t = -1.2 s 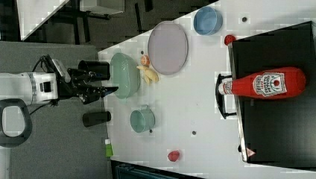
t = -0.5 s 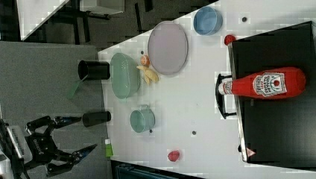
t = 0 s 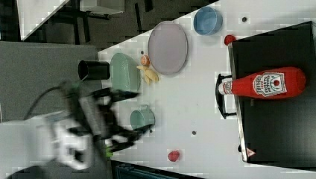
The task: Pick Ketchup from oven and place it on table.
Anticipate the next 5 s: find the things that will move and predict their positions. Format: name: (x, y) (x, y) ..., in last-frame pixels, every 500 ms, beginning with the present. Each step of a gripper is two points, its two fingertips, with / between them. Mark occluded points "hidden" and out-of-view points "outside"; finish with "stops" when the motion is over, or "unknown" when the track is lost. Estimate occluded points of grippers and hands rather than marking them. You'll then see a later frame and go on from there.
red plush ketchup bottle: (267, 84) (267, 84) (267, 84) (268, 86) (261, 87) (236, 86) (210, 86) (153, 88) (121, 91) (150, 95) (178, 98)
black two-finger gripper: (141, 93)/(153, 126) (191, 80)/(199, 115) (241, 67)/(245, 104) (263, 72)/(266, 97) (265, 78)/(267, 94) (241, 77)/(244, 94) (218, 76)/(221, 95) (156, 81)/(164, 97) (121, 86)/(132, 100) (149, 91)/(159, 104) (177, 95)/(186, 108)

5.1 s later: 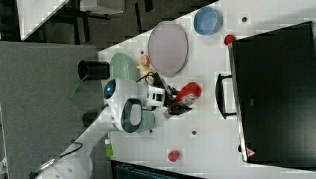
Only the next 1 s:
red plush ketchup bottle: (185, 98) (190, 101) (195, 105)
black two-finger gripper: (184, 96)/(192, 109) (151, 86)/(162, 99) (118, 77)/(131, 89)

